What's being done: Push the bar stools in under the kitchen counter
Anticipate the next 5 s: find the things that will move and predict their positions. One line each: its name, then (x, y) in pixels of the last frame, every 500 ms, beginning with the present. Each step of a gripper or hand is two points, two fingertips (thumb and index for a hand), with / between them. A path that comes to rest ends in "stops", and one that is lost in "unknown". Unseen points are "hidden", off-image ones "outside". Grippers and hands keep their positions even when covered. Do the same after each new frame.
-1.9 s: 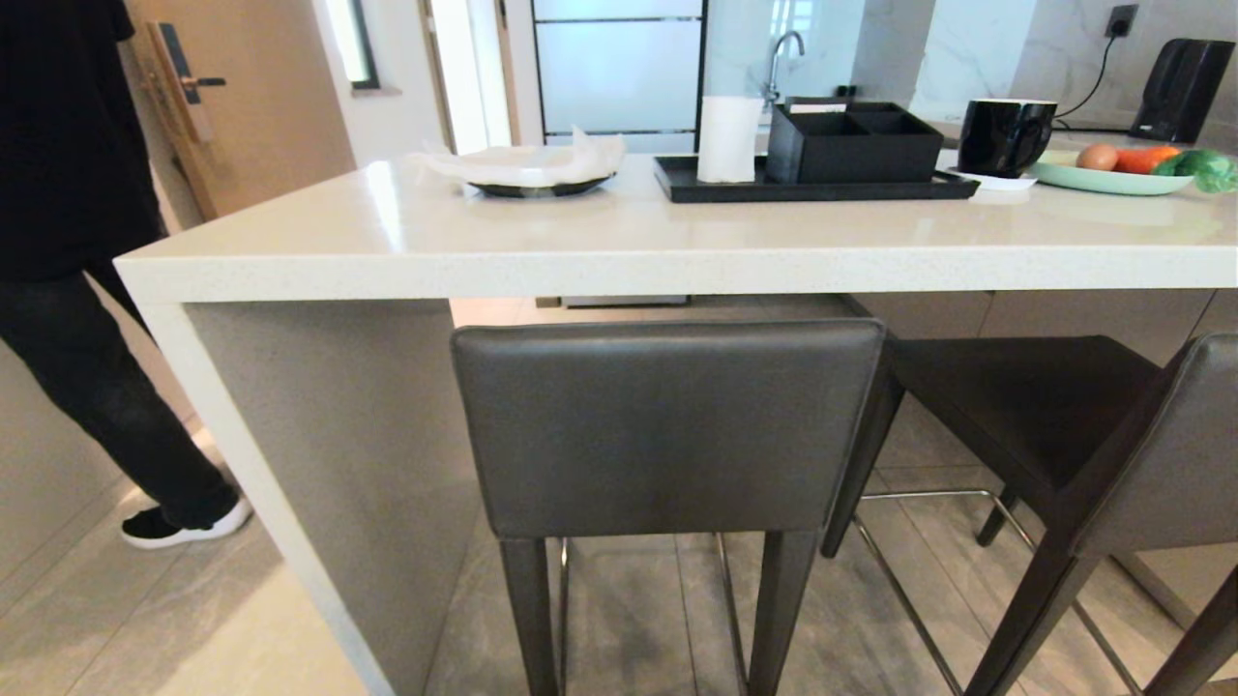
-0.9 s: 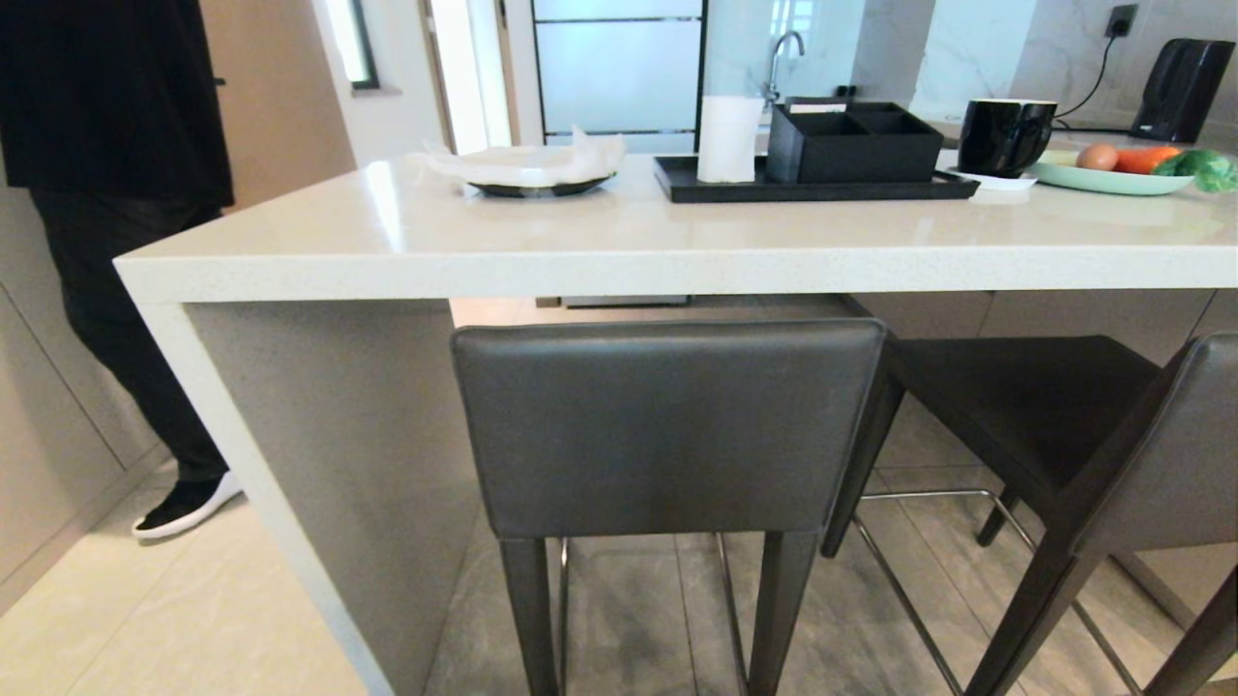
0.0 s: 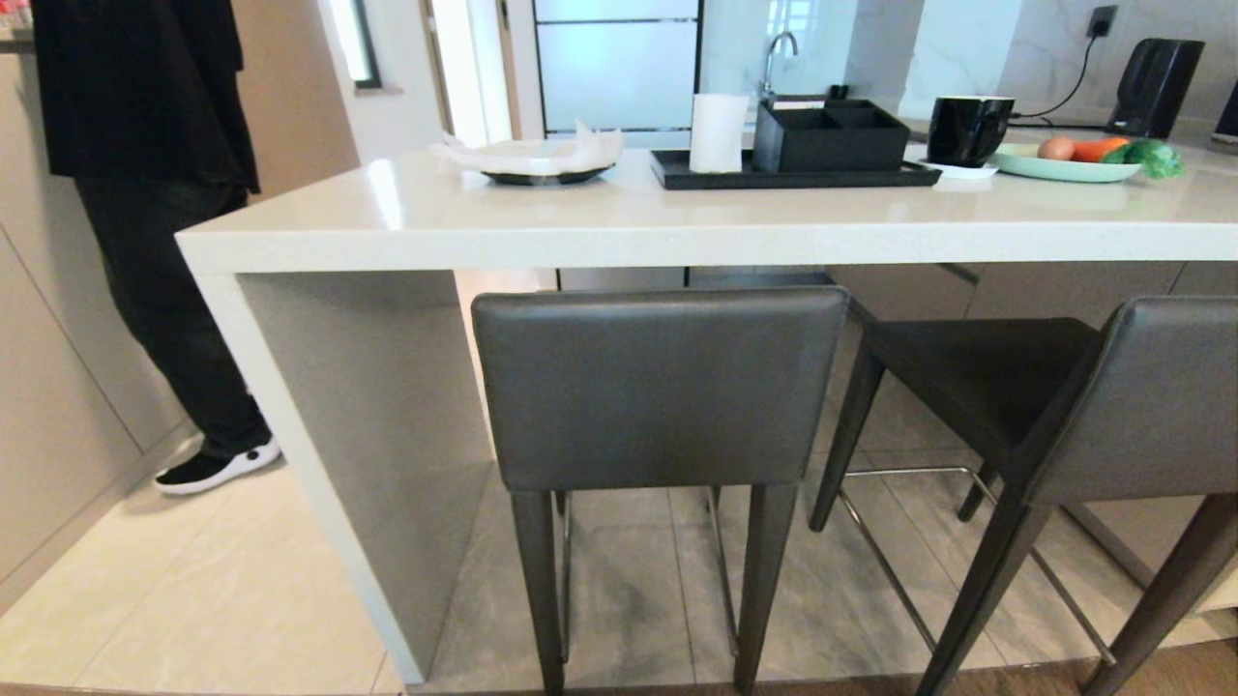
dark grey leather bar stool: (1070, 445) (1062, 441) (1039, 439) (995, 439) (941, 439) (881, 439) (815, 440) (732, 441) (683, 441) (654, 442) (650, 473)

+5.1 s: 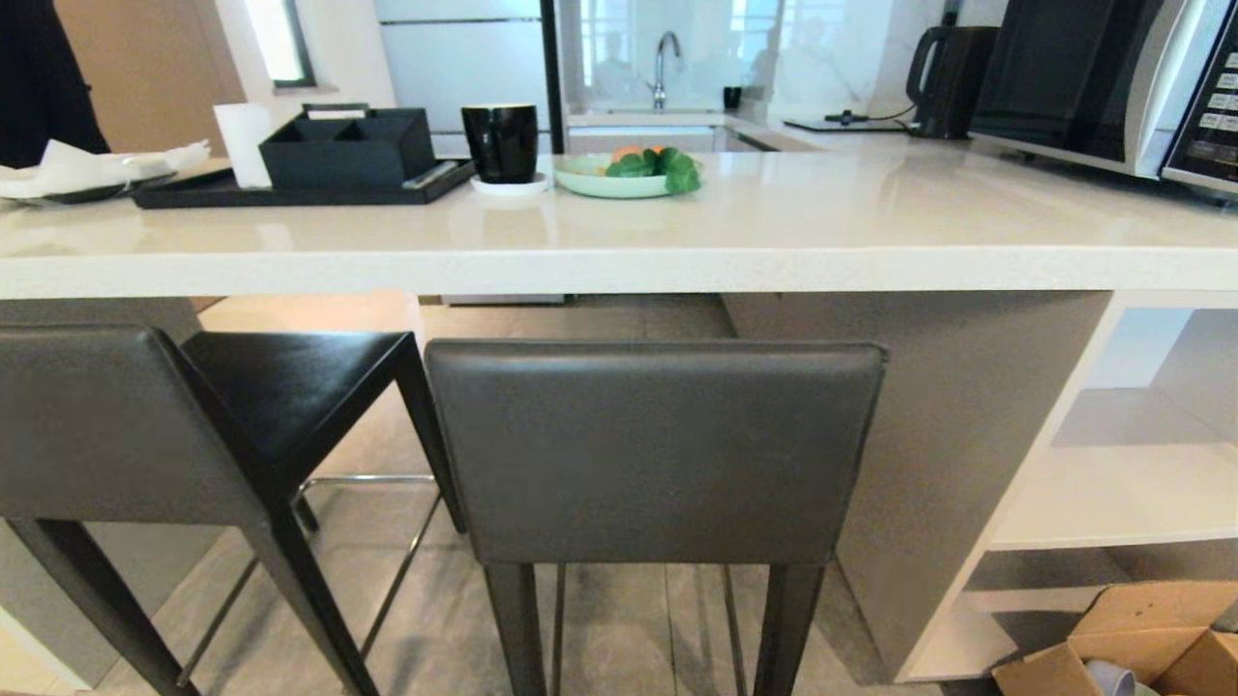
dark grey leather bar stool: (652, 485) (661, 532) stops
robot's left gripper: outside outside outside outside outside outside (28, 590)/outside (256, 497)/(318, 570) (349, 501)/(400, 572) (406, 460)/(458, 516) (453, 444)/(500, 506)
robot's right gripper: outside outside outside outside outside outside outside (1066, 500)/(1100, 438) (1009, 546)/(1013, 474) (938, 517)/(950, 449) (881, 497)/(897, 435)

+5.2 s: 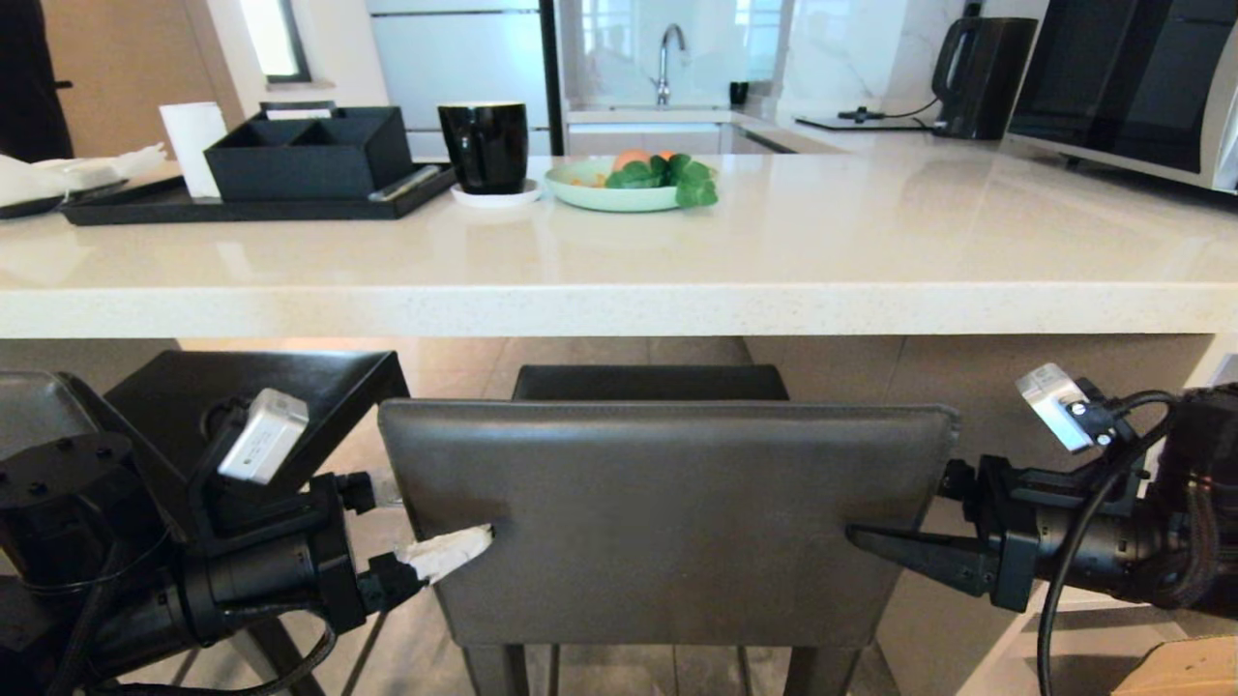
robot's left gripper: (463, 448)/(506, 513) (462, 448)/(506, 511) (482, 454)/(529, 521) (491, 458)/(539, 529) (493, 461)/(541, 536) (492, 461)/(539, 539) (493, 461)/(540, 541) (488, 460)/(536, 538) (388, 477)/(444, 527) (329, 483)/(387, 540) (179, 455)/(280, 467)
robot's right gripper: (860, 508)/(873, 441) (830, 521)/(839, 447) (820, 518)/(835, 446) (819, 517)/(835, 445) (820, 518)/(836, 445) (827, 524)/(842, 447) (831, 529)/(845, 451) (833, 530)/(847, 452) (911, 485)/(930, 429) (1002, 514)/(1025, 458) (1125, 443)/(1184, 423)

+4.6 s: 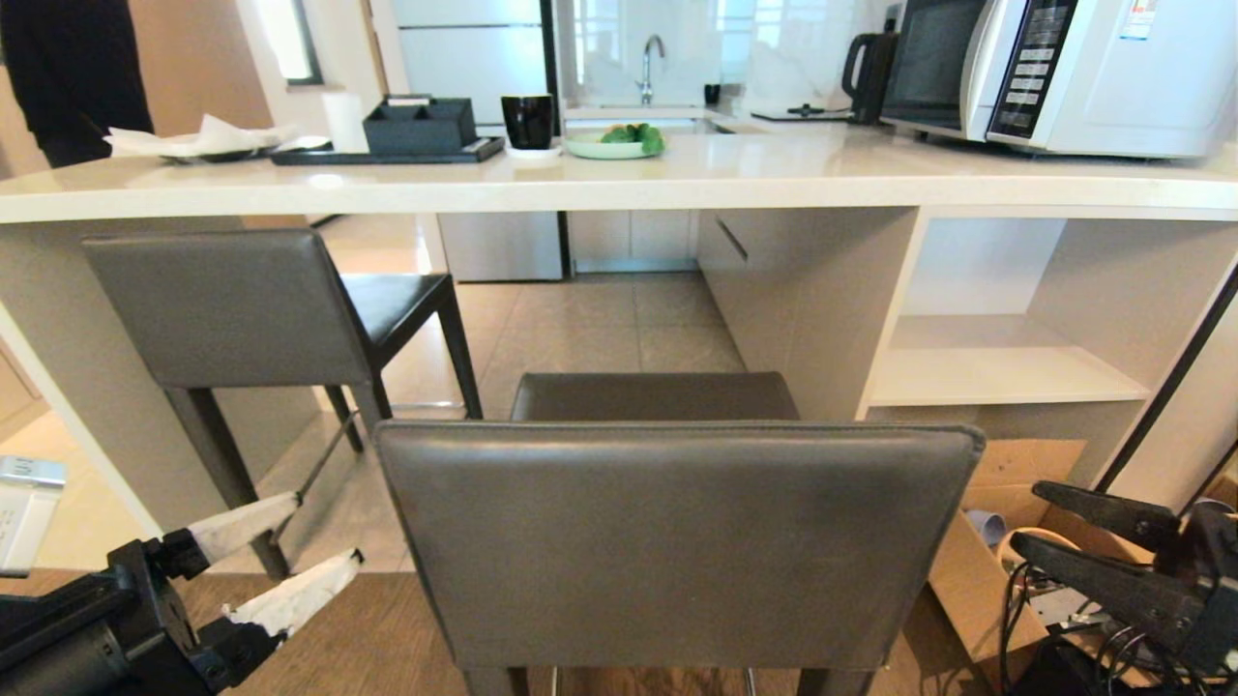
robot's left gripper: (311, 477)/(369, 536) (146, 463)/(260, 465) (12, 530)/(170, 517) outside/(28, 579) outside outside outside outside outside outside outside
robot's right gripper: (1027, 511)/(1048, 459) (1140, 426)/(1219, 419) (1203, 441)/outside outside outside outside outside outside outside outside outside

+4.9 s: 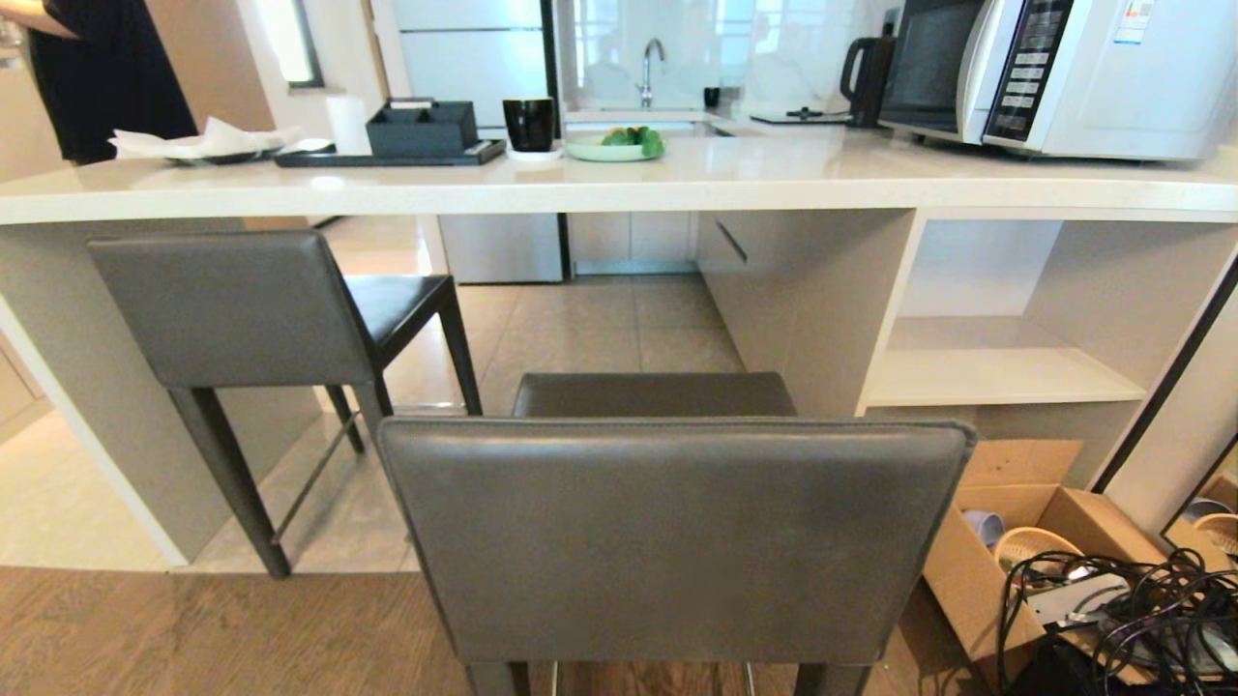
dark grey leather bar stool: (671, 545) (671, 545) (671, 545) (669, 538) (666, 527) (678, 518) (753, 517) (828, 517) (895, 515) (956, 514) (1017, 513)
human hand: outside outside outside outside outside (19, 33)/(8, 46) (24, 61)/(21, 74) (30, 89)/(35, 101) (35, 125)/(40, 137) (40, 167)/(39, 180) (44, 209)/(39, 222)

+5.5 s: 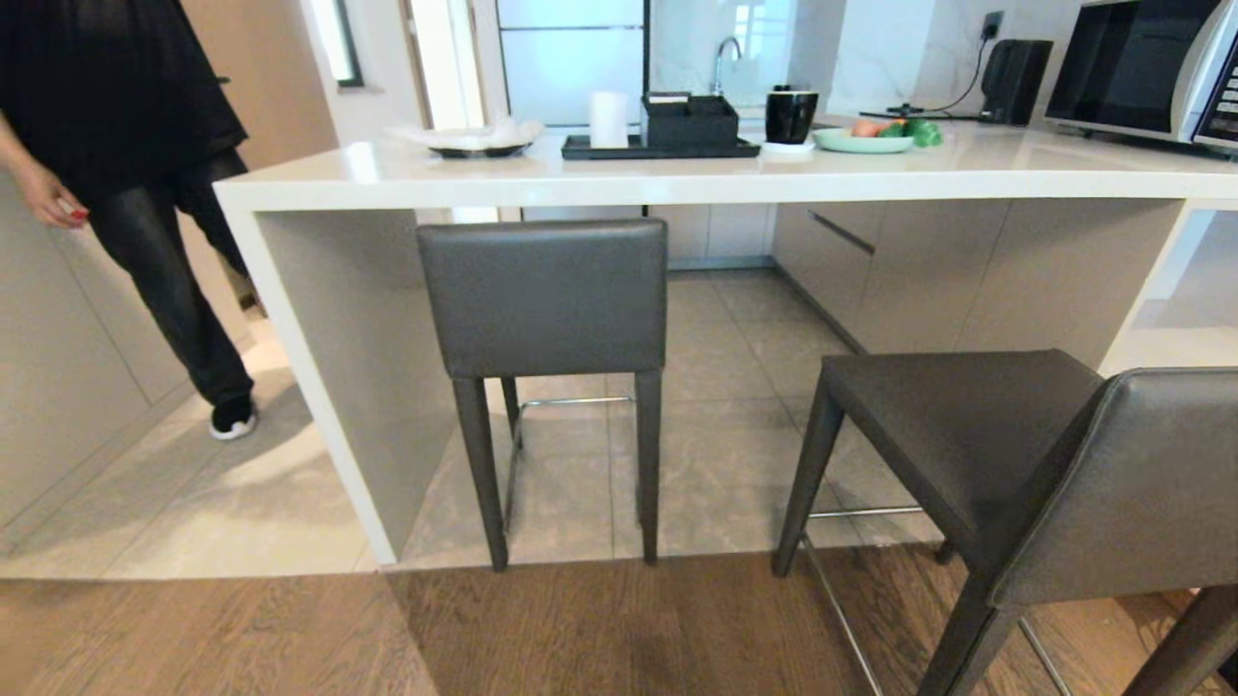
dark grey leather bar stool: (1045, 512) (1068, 512) (1079, 512) (1098, 539) (1129, 575) (1148, 602) (1158, 623) (1168, 644) stops
human hand: (83, 211)/(75, 224) (106, 110)/(114, 128) outside outside outside outside outside outside outside outside outside

